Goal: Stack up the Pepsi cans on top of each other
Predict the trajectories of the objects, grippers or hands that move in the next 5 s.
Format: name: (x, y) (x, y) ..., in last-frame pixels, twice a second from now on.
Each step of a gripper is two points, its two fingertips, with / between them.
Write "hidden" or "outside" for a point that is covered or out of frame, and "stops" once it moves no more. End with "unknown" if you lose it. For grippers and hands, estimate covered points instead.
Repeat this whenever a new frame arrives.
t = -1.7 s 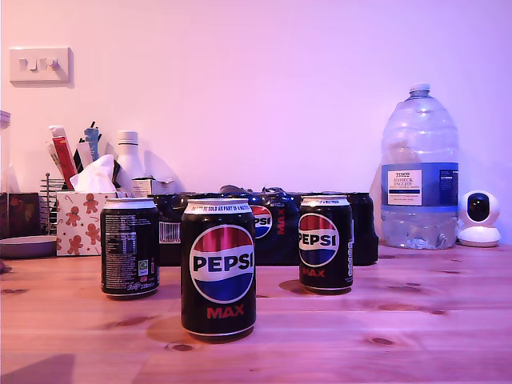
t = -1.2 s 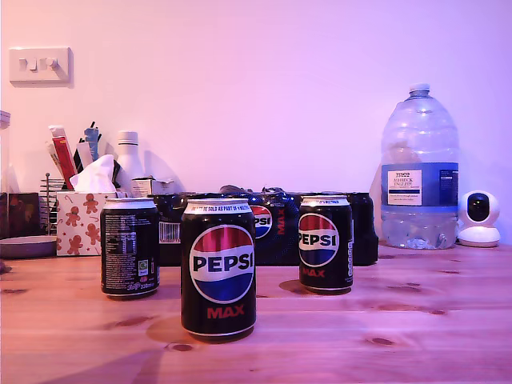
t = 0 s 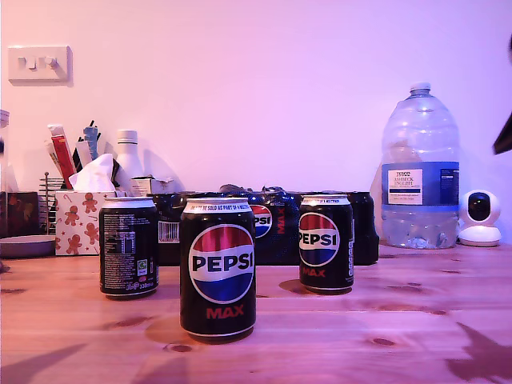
black Pepsi Max can: (130, 249) (130, 249) (130, 249) (130, 249) (130, 249) (130, 249) (137, 247) stops
left gripper: outside outside (43, 198)/(8, 204) (58, 247)/(23, 249) (95, 249)/(56, 254) (126, 246)/(84, 245) (149, 236)/(109, 237) (165, 236)/(125, 238) (171, 239)/(129, 240) (173, 238)/(130, 239) (175, 235)/(131, 237)
right gripper: (494, 150)/(508, 149) (449, 168)/(473, 168) (404, 186)/(438, 188) (375, 216)/(410, 215) (374, 221)/(409, 219) (374, 224)/(408, 222) (373, 220)/(407, 218) (364, 225)/(397, 228) (337, 238)/(372, 242) (315, 241)/(353, 245) (301, 239)/(340, 243)

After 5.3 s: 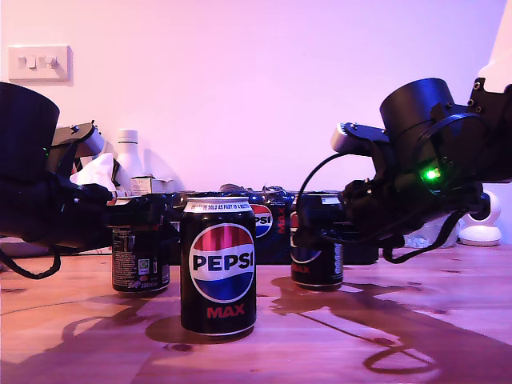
black Pepsi Max can: (140, 246) (140, 246) (140, 246) (140, 246) (141, 246) (141, 246) (146, 246) (148, 246) (151, 241) (161, 192) (170, 144)
left gripper: (177, 234)/(132, 235) (177, 237)/(133, 238) (177, 237)/(133, 238) (177, 237)/(133, 238) (173, 235)/(134, 237) (169, 234)/(134, 235) (169, 234)/(138, 235) (170, 233)/(139, 234) (175, 222)/(142, 226) (186, 177)/(153, 185) (197, 131)/(163, 143)

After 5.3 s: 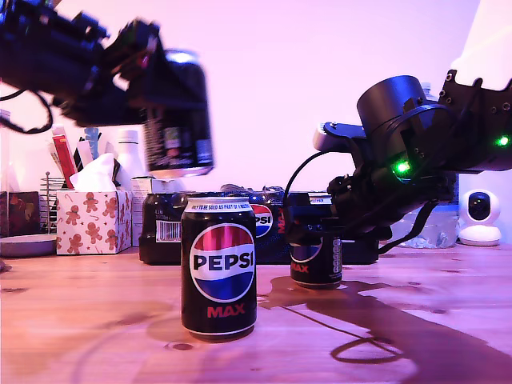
black Pepsi Max can: (176, 114) (195, 114) (206, 115) (214, 122) (218, 130) stops
left gripper: (204, 103)/(170, 118) (226, 105)/(191, 119) (237, 107)/(202, 121) (246, 115)/(210, 128) (251, 123)/(214, 133) (250, 122)/(208, 134) (258, 108)/(210, 127) (254, 92)/(203, 110) (256, 44)/(205, 64) (258, 9)/(207, 29) (247, 2)/(195, 16)

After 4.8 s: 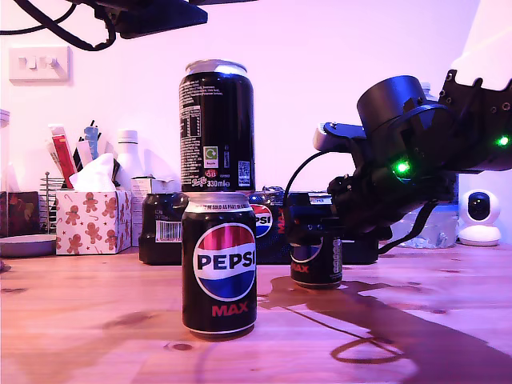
black Pepsi Max can: (316, 241) (316, 237) (329, 143) (315, 67) (302, 25) (288, 4) (266, 0) (246, 1) (228, 1) (223, 3) (219, 4)
left gripper: (258, 0)/(207, 17) (232, 5)/(177, 14) (197, 14)/(142, 18) (163, 36)/(108, 39) (149, 47)/(95, 49) (149, 49)/(96, 52) (134, 64)/(81, 64) (130, 70)/(76, 69) stops
right gripper: (291, 238)/(324, 237) (290, 234)/(324, 233) (299, 138)/(336, 140) (281, 56)/(325, 65) outside outside outside outside (200, 0)/(236, 14) (198, 0)/(234, 17) (195, 0)/(231, 19)

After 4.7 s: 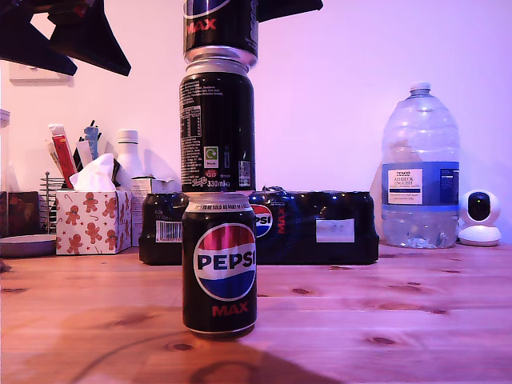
black Pepsi Max can: (222, 3) (218, 4) (213, 4) stops
left gripper: (129, 72)/(75, 71) (129, 72)/(75, 71) (129, 72)/(75, 71) (129, 72)/(75, 71) (129, 72)/(75, 71) (129, 72)/(75, 71) (129, 72)/(75, 71) (129, 72)/(75, 71) (100, 81)/(52, 76) (76, 43)/(38, 41) outside
right gripper: (197, 0)/(233, 18) (194, 0)/(230, 19) (190, 0)/(226, 19) (186, 0)/(224, 17) (185, 0)/(230, 10) (184, 0)/(236, 3) outside outside outside outside outside

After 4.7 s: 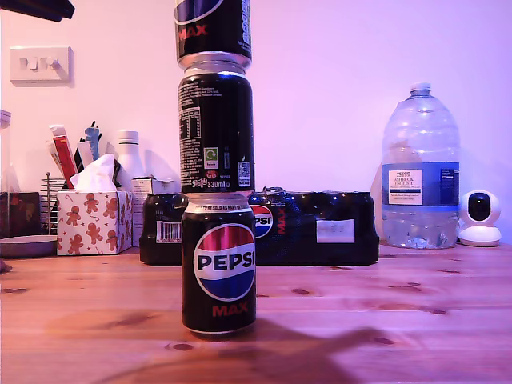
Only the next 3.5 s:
left gripper: (73, 13)/(40, 16) outside outside outside (30, 14)/(4, 14) outside outside outside

